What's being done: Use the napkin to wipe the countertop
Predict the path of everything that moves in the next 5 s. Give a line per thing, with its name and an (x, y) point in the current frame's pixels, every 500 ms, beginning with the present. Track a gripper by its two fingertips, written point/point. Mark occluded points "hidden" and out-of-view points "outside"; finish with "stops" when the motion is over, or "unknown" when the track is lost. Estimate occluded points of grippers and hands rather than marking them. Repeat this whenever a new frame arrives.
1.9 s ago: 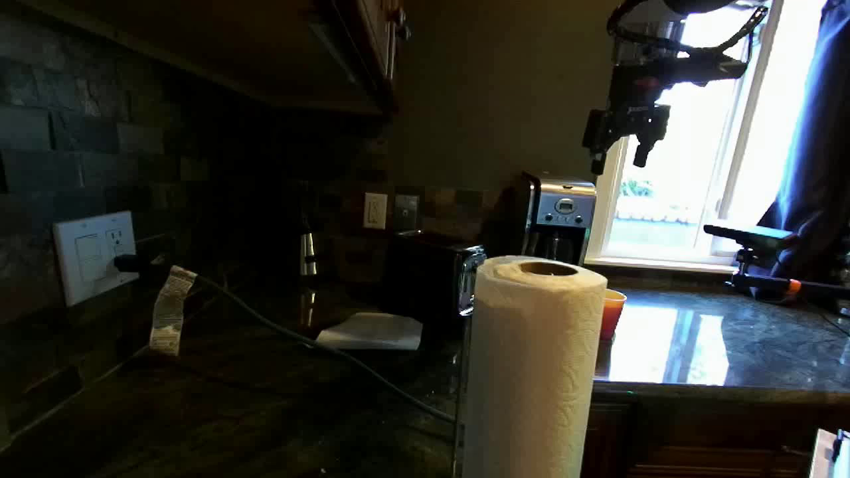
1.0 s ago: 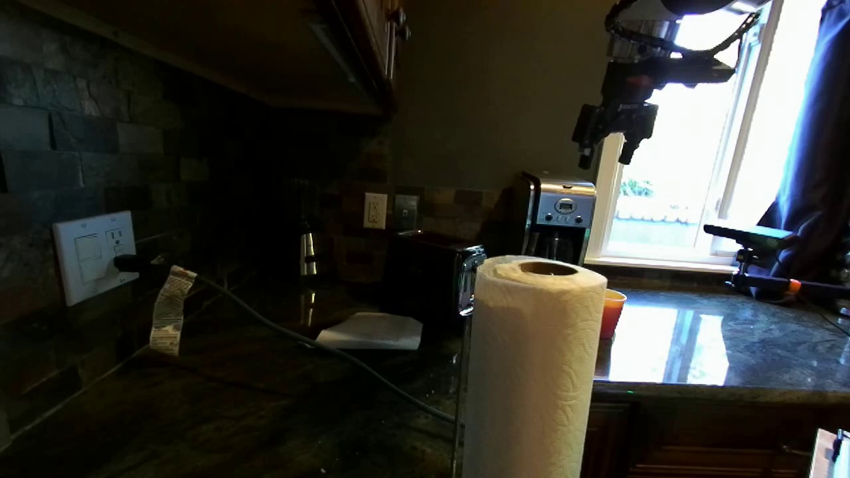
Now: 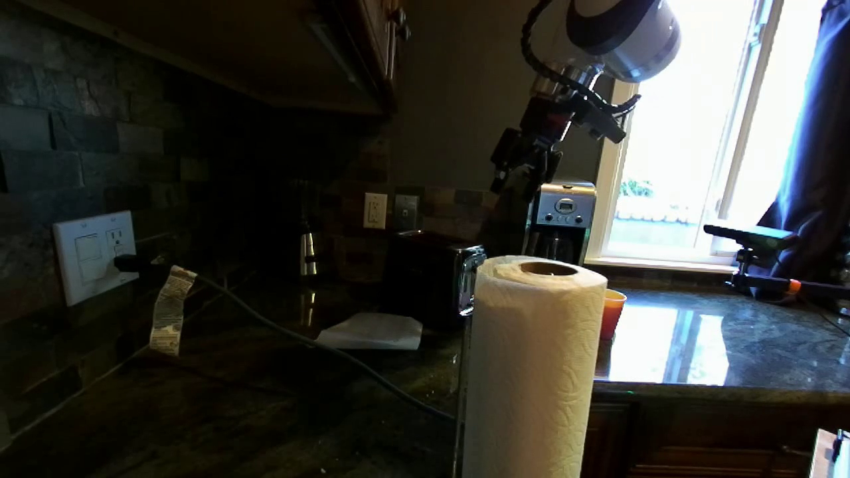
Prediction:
gripper: (524, 202)/(496, 195) (499, 217)/(471, 214) (497, 215)/(470, 211) (454, 222)/(431, 222) (409, 262)/(391, 272) (392, 290)/(384, 310) (392, 289)/(384, 309) (380, 303)/(372, 325) (360, 319)/(350, 343) (347, 335)/(343, 348) (352, 343)/(351, 344)

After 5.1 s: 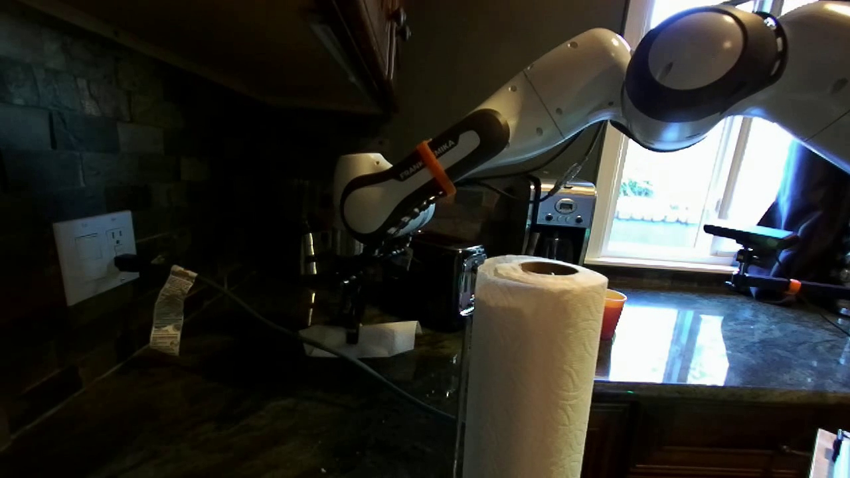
white paper napkin: (360, 340) (402, 325) (433, 315) (420, 327) (405, 333) (399, 338) (411, 345) (436, 350) (447, 356) (432, 360) (413, 368)
gripper: (355, 340)/(354, 340) (396, 321)/(395, 321) (420, 310)/(420, 311) (413, 326)/(412, 326) (397, 336)/(397, 336) (391, 344)/(391, 344) (403, 351)/(402, 351) (430, 355)/(430, 356) (441, 360)/(441, 361) (425, 363)/(424, 363) (407, 373)/(407, 373)

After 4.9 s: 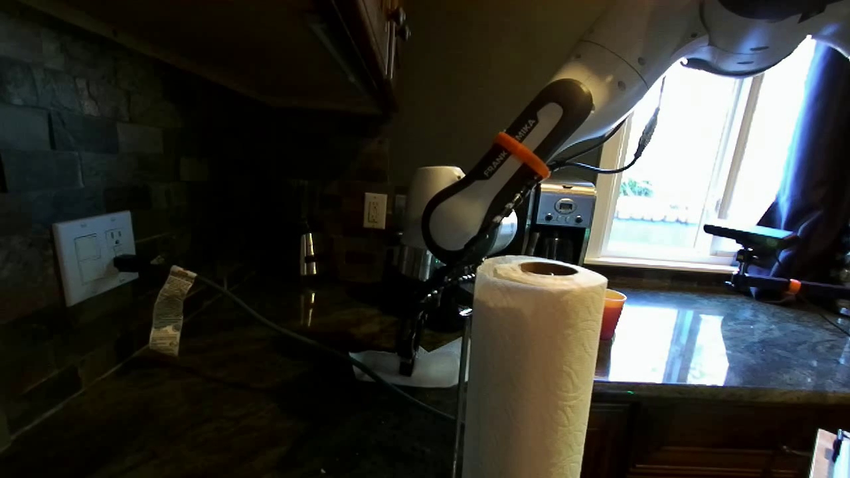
white paper napkin: (413, 368) (412, 368) (410, 378) (408, 389) (406, 400) (418, 401) (436, 392) (465, 366) (493, 340) (514, 325) (508, 340)
gripper: (407, 372)/(407, 373) (406, 372)/(406, 372) (397, 380)/(397, 381) (389, 391)/(389, 392) (406, 404)/(406, 405) (429, 410)/(429, 410) (419, 392)/(419, 392) (420, 343)/(420, 343) (480, 329)/(479, 330) (509, 327)/(508, 327) (497, 345)/(496, 345)

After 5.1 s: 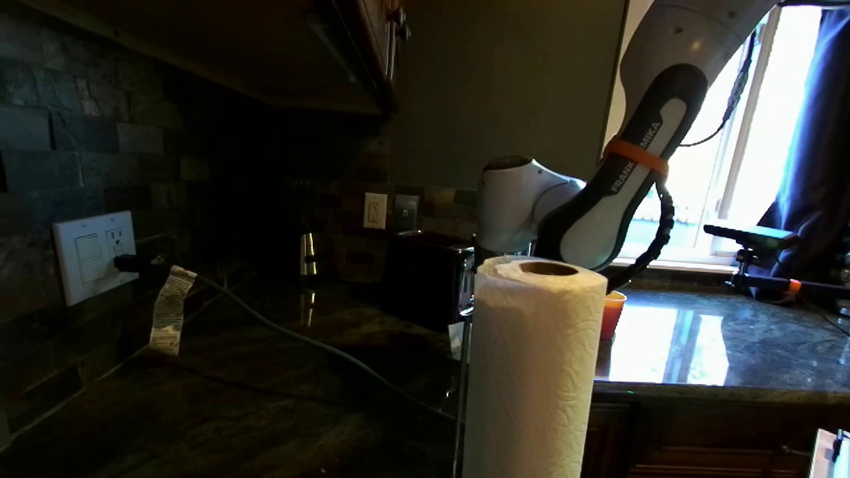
white paper napkin: (506, 343) (484, 350) (448, 356) (434, 360) (450, 361) (451, 366) (426, 374) (403, 382) (396, 391) (398, 402) (417, 410)
gripper: (494, 348)/(494, 349) (469, 355)/(468, 355) (428, 357)/(427, 357) (418, 363)/(417, 363) (445, 361)/(445, 361) (446, 367)/(445, 368) (415, 376)/(414, 376) (396, 386)/(395, 387) (391, 395)/(391, 396) (399, 407)/(398, 407) (419, 416)/(419, 416)

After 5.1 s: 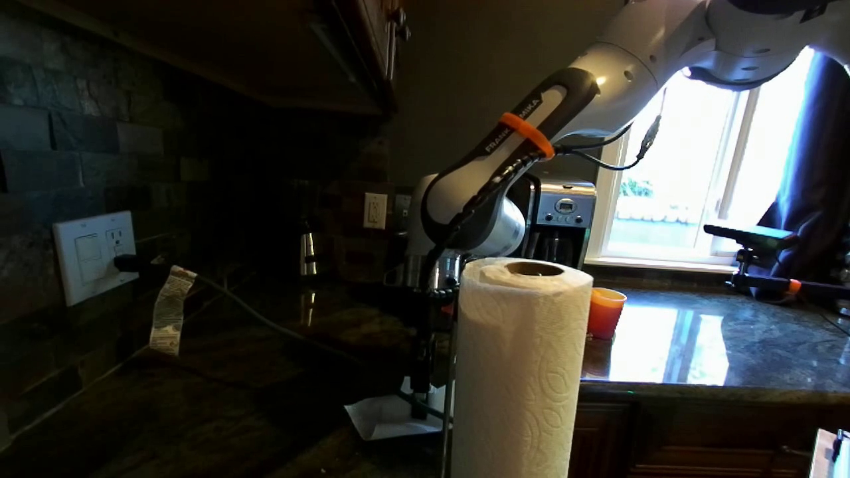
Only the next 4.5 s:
white paper napkin: (420, 412) (435, 402) (442, 367) (444, 322) (445, 313) (424, 317) (397, 326) (388, 341) (390, 355) (390, 355)
gripper: (421, 416)/(421, 417) (434, 407)/(434, 407) (428, 358)/(428, 358) (436, 315)/(435, 316) (445, 313)/(444, 313) (414, 310)/(414, 311) (390, 323)/(389, 324) (391, 302)/(380, 309) (427, 281)/(410, 293) (491, 297)/(480, 314)

